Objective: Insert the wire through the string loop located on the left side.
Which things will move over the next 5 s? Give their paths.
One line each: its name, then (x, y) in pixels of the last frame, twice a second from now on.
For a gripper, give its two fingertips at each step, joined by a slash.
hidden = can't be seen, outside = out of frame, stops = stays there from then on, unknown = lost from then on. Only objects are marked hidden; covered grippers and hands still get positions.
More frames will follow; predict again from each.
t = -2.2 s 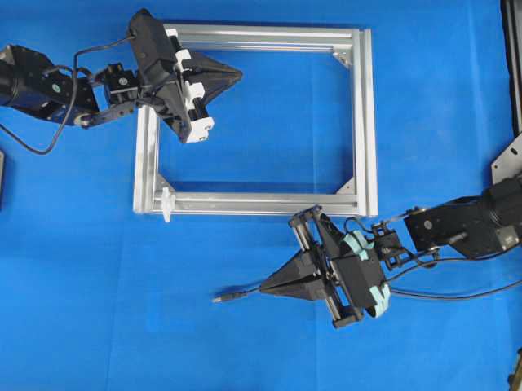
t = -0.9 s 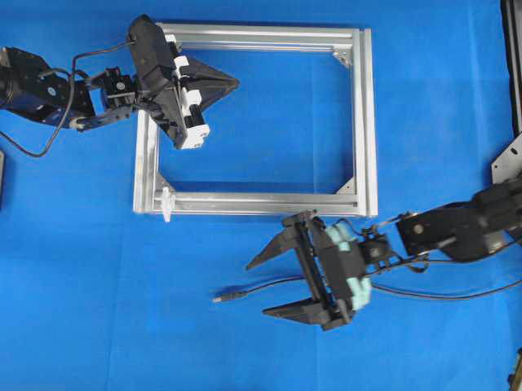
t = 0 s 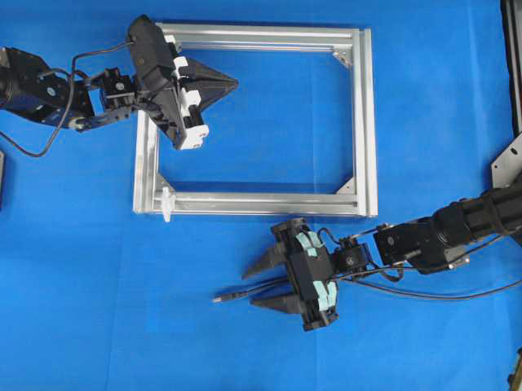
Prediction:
black wire with plug: (367, 286) (367, 283) (367, 280) (367, 280) (367, 280) (367, 280) (370, 267) (371, 234) (365, 231) (355, 234) (349, 234)
robot's right gripper: (252, 303)/(247, 283) (253, 293)/(252, 292) (255, 292)/(254, 291) (256, 291)/(256, 290) (256, 291)/(256, 290) (257, 291)/(256, 290) (260, 267)/(260, 266) (266, 212)/(266, 211) (258, 210)/(258, 209) (228, 206)/(228, 205) (215, 208)/(215, 207)

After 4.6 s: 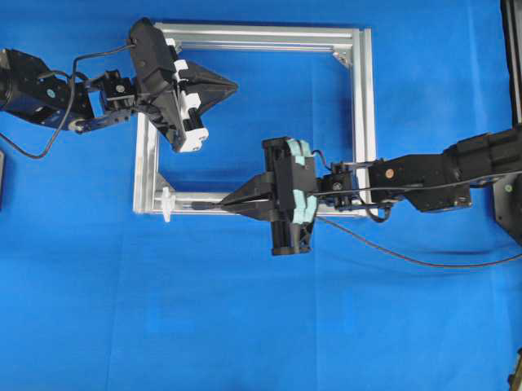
black wire with plug: (352, 234) (348, 235) (348, 235) (348, 235) (348, 235) (340, 236) (331, 236) (326, 235) stops
robot's left gripper: (236, 85)/(237, 88) (237, 85)/(238, 88) (236, 85)/(237, 88) (236, 85)/(237, 88) (236, 85)/(237, 88) (236, 85)/(238, 88) (237, 85)/(238, 88) (237, 86)/(238, 89) (197, 90)/(198, 93) (128, 97)/(130, 100) (121, 125)/(122, 128)
robot's right gripper: (223, 207)/(223, 206) (215, 208)/(215, 207) (215, 208)/(215, 207) (214, 208)/(214, 207) (214, 208)/(214, 207) (198, 205)/(198, 204) (171, 205)/(171, 204) stops

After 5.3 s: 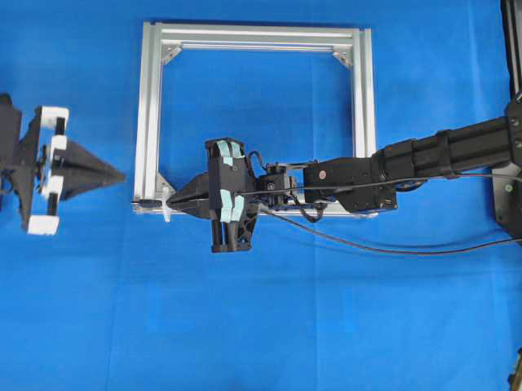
black wire with plug: (326, 235) (326, 235) (326, 235) (326, 235) (326, 235) (326, 235) (327, 236) (328, 237) (327, 236) (312, 239) (288, 245)
robot's left gripper: (120, 181)/(120, 185) (122, 168)/(114, 218) (138, 172)/(130, 227) (158, 181)/(152, 232) (159, 180)/(153, 232) (158, 203)/(158, 210) (160, 202)/(159, 210) (160, 202)/(159, 210) (158, 202)/(157, 210) (125, 196)/(124, 204) (77, 187)/(75, 195)
robot's right gripper: (169, 204)/(169, 203) (170, 205)/(170, 204) (170, 204)/(170, 203) (170, 202)/(170, 201) (170, 202)/(170, 201) (170, 203)/(170, 202) (170, 204)/(170, 203) (172, 221)/(174, 186) (173, 231)/(176, 177) stops

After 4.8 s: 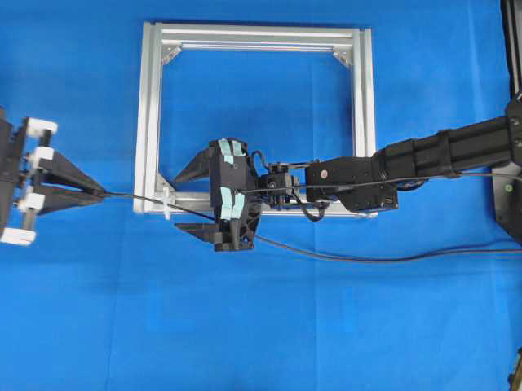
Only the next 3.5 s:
black wire with plug: (299, 251) (270, 237) (265, 237) (263, 241) (273, 241) stops
robot's left gripper: (100, 191)/(99, 200) (39, 180)/(36, 189) (26, 175)/(23, 185) (29, 168)/(21, 192) (35, 148)/(14, 212) stops
robot's right gripper: (172, 231)/(175, 177) (173, 231)/(175, 177) (172, 231)/(175, 177) (172, 231)/(175, 177) (172, 230)/(175, 177) (161, 217)/(165, 156) (162, 203)/(166, 138) (162, 202)/(167, 137)

